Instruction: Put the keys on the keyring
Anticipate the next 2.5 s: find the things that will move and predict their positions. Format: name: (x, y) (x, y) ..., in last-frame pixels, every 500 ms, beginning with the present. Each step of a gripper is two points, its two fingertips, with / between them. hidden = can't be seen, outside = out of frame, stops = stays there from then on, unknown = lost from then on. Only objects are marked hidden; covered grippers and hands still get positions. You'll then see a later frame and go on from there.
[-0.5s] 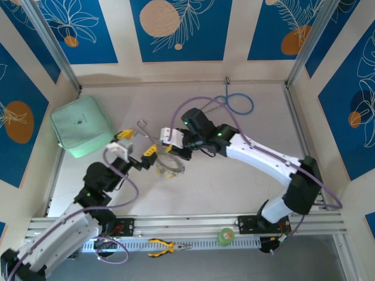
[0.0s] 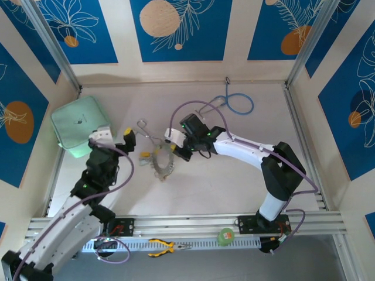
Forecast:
large metal keyring with tagged keys: (162, 162) (185, 167) (191, 167) stops
robot's left gripper: (102, 132)/(126, 129) (108, 131)/(131, 131) (102, 131)/(126, 130) (104, 142)/(125, 140) (109, 133)/(129, 133) unknown
robot's right gripper: (175, 151)/(175, 150) (215, 165)/(215, 164) (231, 156)/(236, 149) (240, 145)/(246, 144) (238, 132)/(248, 130) unknown

